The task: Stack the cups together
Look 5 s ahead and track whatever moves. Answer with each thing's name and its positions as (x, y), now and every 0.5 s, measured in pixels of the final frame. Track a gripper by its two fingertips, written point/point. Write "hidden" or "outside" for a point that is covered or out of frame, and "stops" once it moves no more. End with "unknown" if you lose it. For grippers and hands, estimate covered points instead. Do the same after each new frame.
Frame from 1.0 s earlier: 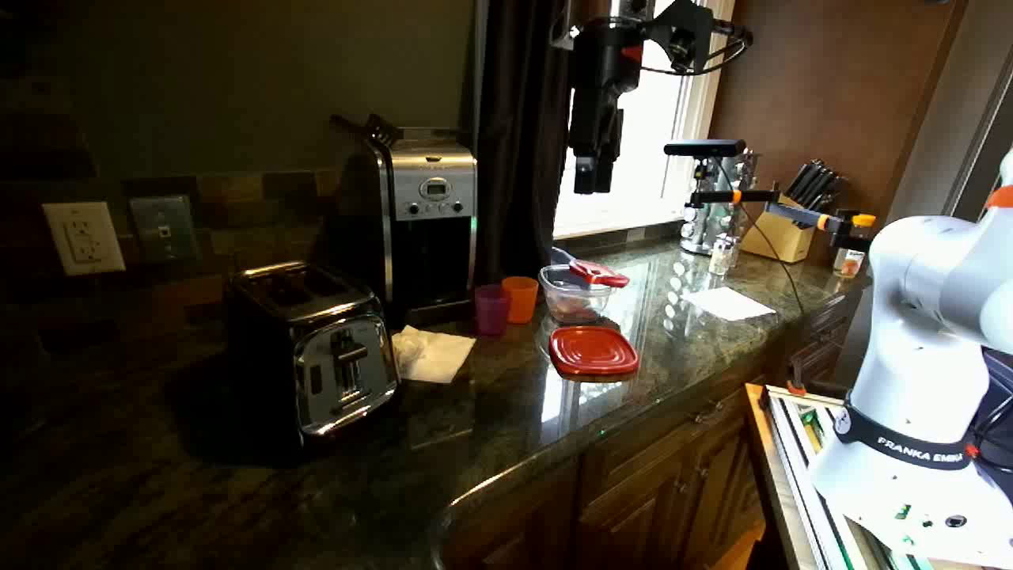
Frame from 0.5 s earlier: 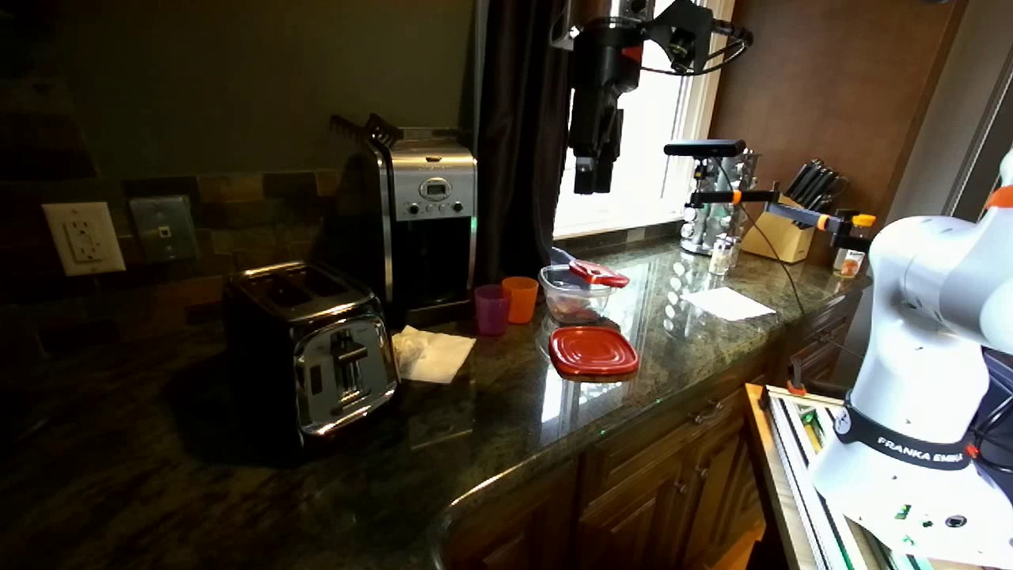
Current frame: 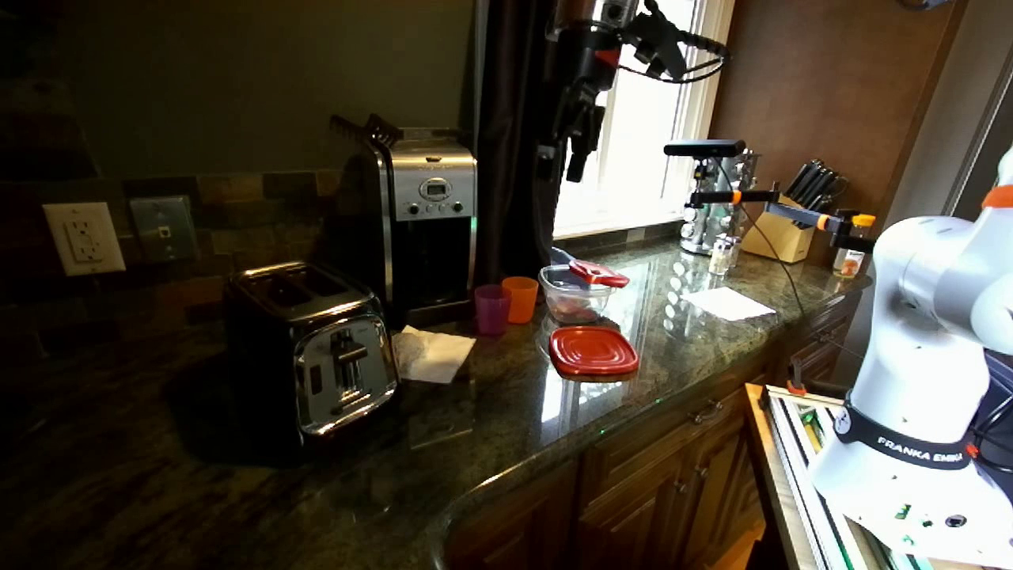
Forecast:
purple cup: (492, 309) (492, 309) (492, 309) (492, 309) (492, 309) (492, 309) (491, 309) (494, 272) (517, 246) (521, 253) (522, 264)
gripper: (570, 182)/(544, 181) (542, 217)/(507, 223) (532, 233)/(496, 240) (503, 285)/(470, 298) (498, 295)/(469, 311) (486, 306)/(474, 313) (479, 303)/(478, 304) (479, 264)/(478, 265) (506, 232)/(505, 232) (518, 246)/(517, 246) (512, 256)/(511, 256)

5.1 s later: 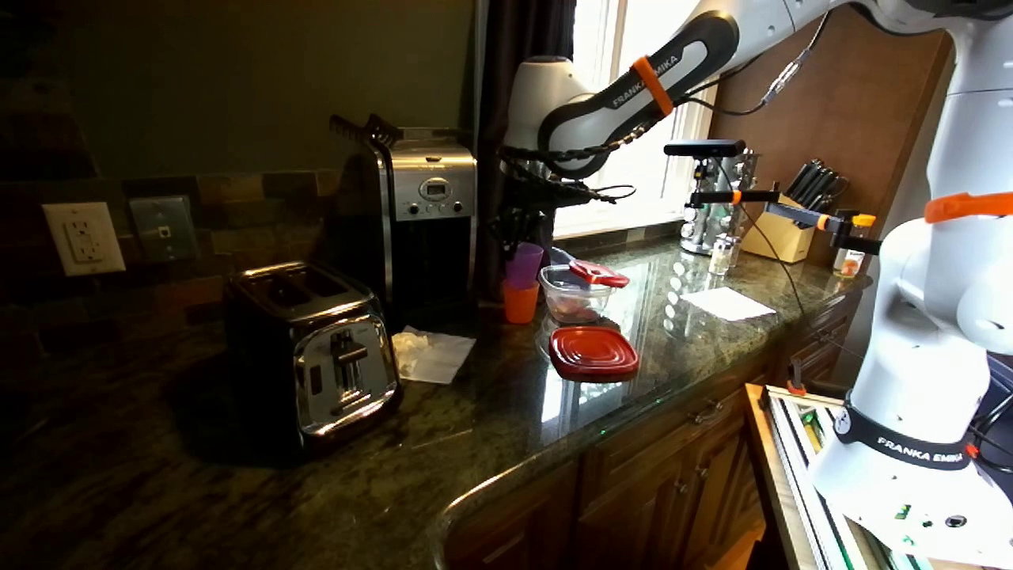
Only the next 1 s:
purple cup: (522, 268) (521, 281) (519, 293)

